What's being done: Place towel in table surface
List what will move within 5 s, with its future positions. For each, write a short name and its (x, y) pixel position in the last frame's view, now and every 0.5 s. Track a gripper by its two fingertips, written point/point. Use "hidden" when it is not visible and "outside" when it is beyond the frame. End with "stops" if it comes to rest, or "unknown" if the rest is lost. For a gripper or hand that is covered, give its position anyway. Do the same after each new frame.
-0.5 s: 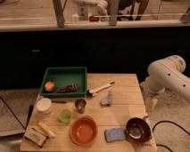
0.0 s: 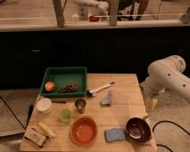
robot's right gripper: (148, 111)/(142, 88) (148, 111)/(142, 88) (148, 111)/(142, 88) (139, 108)/(133, 87) (134, 105)/(127, 85) (132, 103)/(124, 84) (128, 101)/(120, 83) (125, 100)/(116, 83) (121, 100)/(112, 83) (119, 100)/(110, 84) (119, 101)/(109, 86)

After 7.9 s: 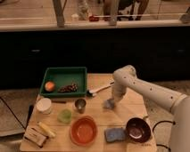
robot's right gripper: (117, 104)/(113, 98) (117, 101)/(116, 100) (118, 102)/(117, 101) (119, 104)/(115, 98) (120, 106)/(109, 93) (118, 108)/(105, 94) (116, 110)/(104, 96) (114, 108)/(107, 100) (112, 103)/(111, 102) (112, 102)/(111, 101) (113, 102)/(113, 101)

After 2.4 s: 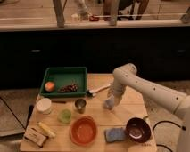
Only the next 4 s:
small blue-gray towel: (109, 103) (110, 103) (110, 103) (111, 104) (111, 104) (112, 104) (112, 105) stops
robot's right gripper: (118, 108)/(105, 94) (116, 109)/(104, 96) (114, 109)/(106, 99) (112, 104)/(111, 102) (112, 102)/(111, 102) (113, 102)/(113, 101) (115, 103)/(114, 102) (115, 105)/(114, 104) (115, 107)/(114, 106)

